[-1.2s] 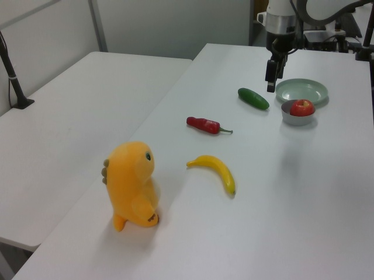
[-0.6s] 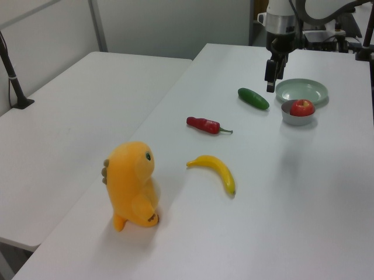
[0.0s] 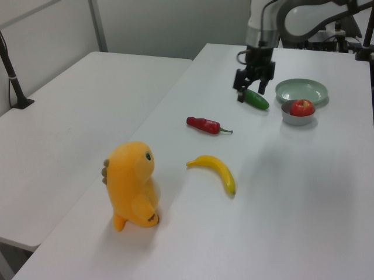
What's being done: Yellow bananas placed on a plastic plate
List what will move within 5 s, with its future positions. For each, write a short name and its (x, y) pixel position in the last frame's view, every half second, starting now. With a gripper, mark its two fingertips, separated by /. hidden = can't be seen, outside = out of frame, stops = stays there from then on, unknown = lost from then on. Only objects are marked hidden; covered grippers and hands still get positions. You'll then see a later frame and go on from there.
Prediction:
yellow banana: (217, 167) (217, 167) (217, 167) (215, 162) (213, 156) (225, 113) (263, 93) (282, 81) (296, 83) (301, 89) (302, 89)
gripper: (260, 96)/(241, 103) (240, 130)/(216, 137) (233, 154)/(209, 162) (225, 165)/(212, 169) (218, 156)/(211, 159) (227, 112)/(221, 115) (264, 92)/(260, 96) (278, 70)/(276, 75) (292, 78)/(291, 83) (294, 71)/(292, 84) (278, 70)/(266, 81)

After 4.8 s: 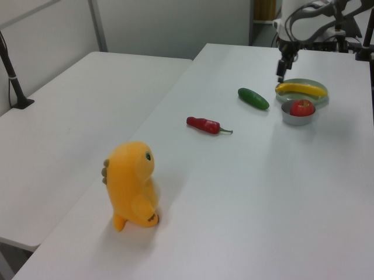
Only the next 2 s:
gripper: (289, 70)/(282, 82) (271, 78)/(258, 88) (264, 93)/(252, 105) (270, 91)/(264, 105) (271, 90)/(266, 105)

